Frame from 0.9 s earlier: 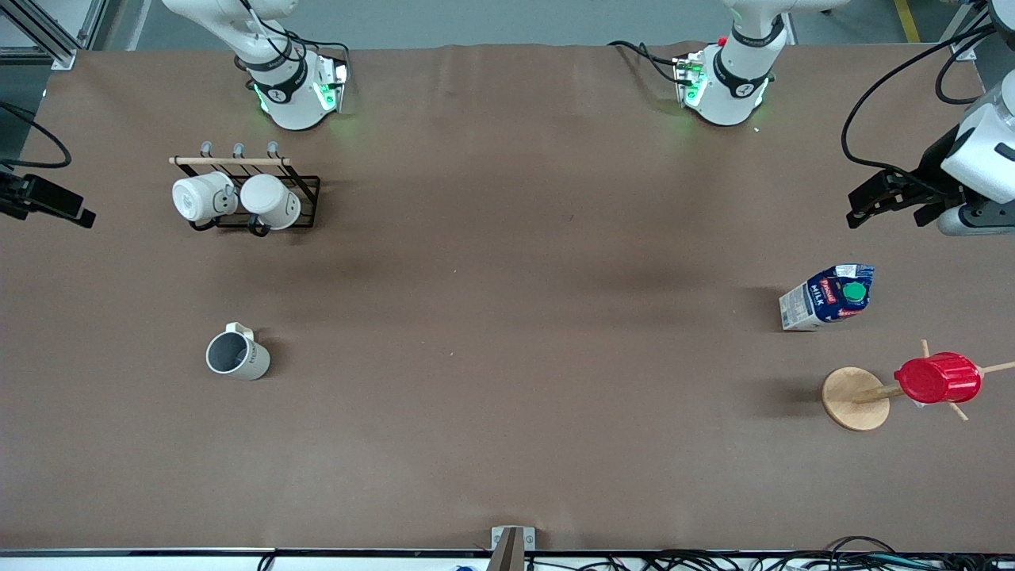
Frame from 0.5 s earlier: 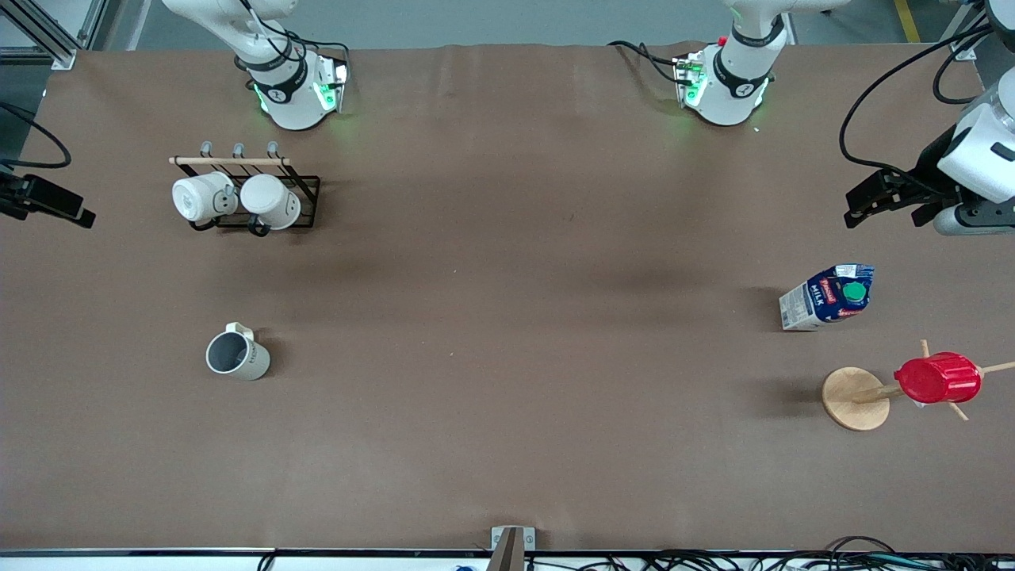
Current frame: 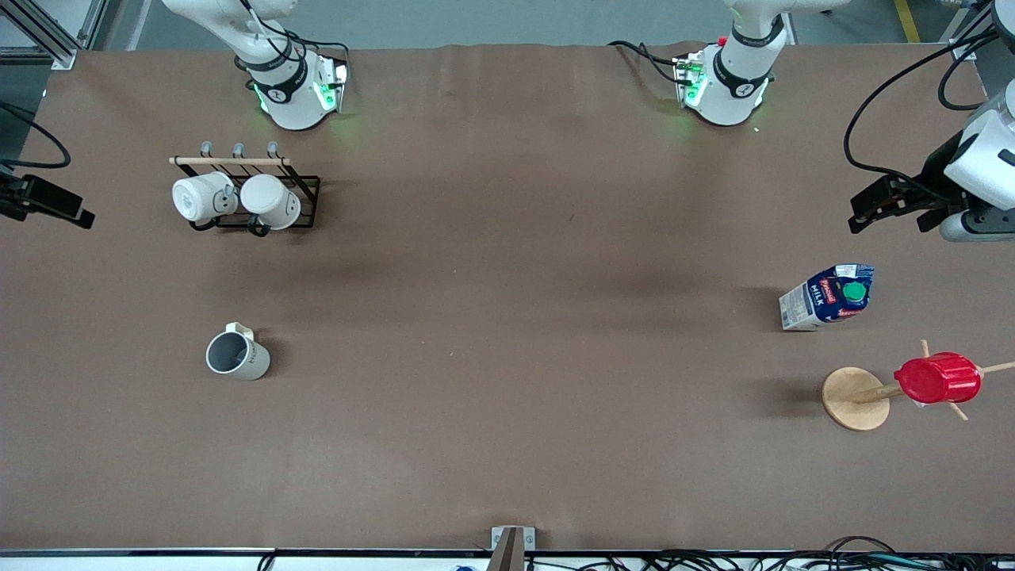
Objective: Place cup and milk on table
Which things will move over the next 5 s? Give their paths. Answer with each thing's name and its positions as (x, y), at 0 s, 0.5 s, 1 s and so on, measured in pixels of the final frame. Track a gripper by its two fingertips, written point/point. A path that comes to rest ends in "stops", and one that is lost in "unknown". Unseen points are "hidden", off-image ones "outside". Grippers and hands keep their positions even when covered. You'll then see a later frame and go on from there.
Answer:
grey mug: (238, 352) (238, 352) (238, 352) (238, 352) (240, 352) (245, 350) (250, 349) (370, 331) (481, 296) (514, 287) (513, 290)
blue and white milk carton: (825, 298) (825, 298) (825, 298) (825, 298) (825, 298) (825, 298) (825, 298) (822, 300) (782, 309) (696, 307) (618, 302)
robot's left gripper: (854, 229)/(917, 227) (851, 225)/(913, 224) (837, 228)/(897, 227) (857, 250)/(912, 247) (839, 283)/(889, 279) (829, 295)/(878, 292) (829, 296)/(876, 292) (840, 298)/(859, 297) (810, 302)/(831, 303) (710, 296)/(729, 298) (626, 290)/(645, 291)
robot's right gripper: (28, 215)/(90, 222) (80, 281)/(137, 284) (152, 334)/(201, 330) (176, 357)/(222, 347) (192, 358)/(236, 347) (212, 358)/(233, 353) (226, 355)/(229, 354) (342, 335)/(345, 335) (471, 292)/(473, 292) (497, 283)/(499, 283) (484, 287)/(506, 291)

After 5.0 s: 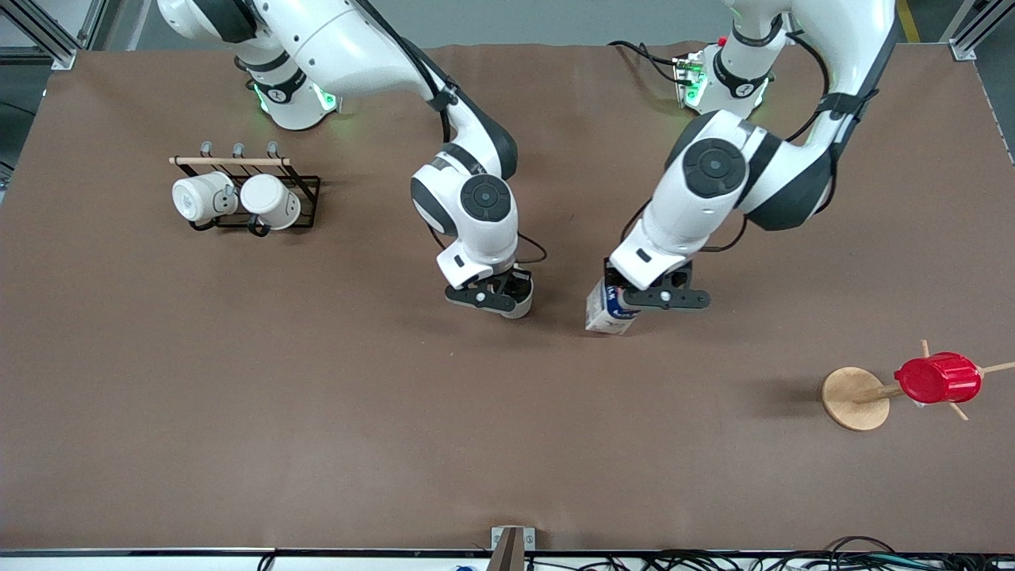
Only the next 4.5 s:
blue and white milk carton: (612, 301) (580, 295) (569, 279) stops
robot's left gripper: (622, 291)/(640, 291) (583, 289)/(601, 290) (571, 277)/(589, 278) (571, 278)/(588, 279) (563, 275)/(592, 277) (556, 268)/(606, 270) (686, 262)/(743, 261) (821, 242)/(884, 241) (841, 226)/(907, 228) (834, 206)/(900, 209)
robot's right gripper: (482, 287)/(506, 292) (358, 288)/(406, 309) (147, 256)/(205, 276) (34, 210)/(101, 218) (43, 213)/(109, 220) stops

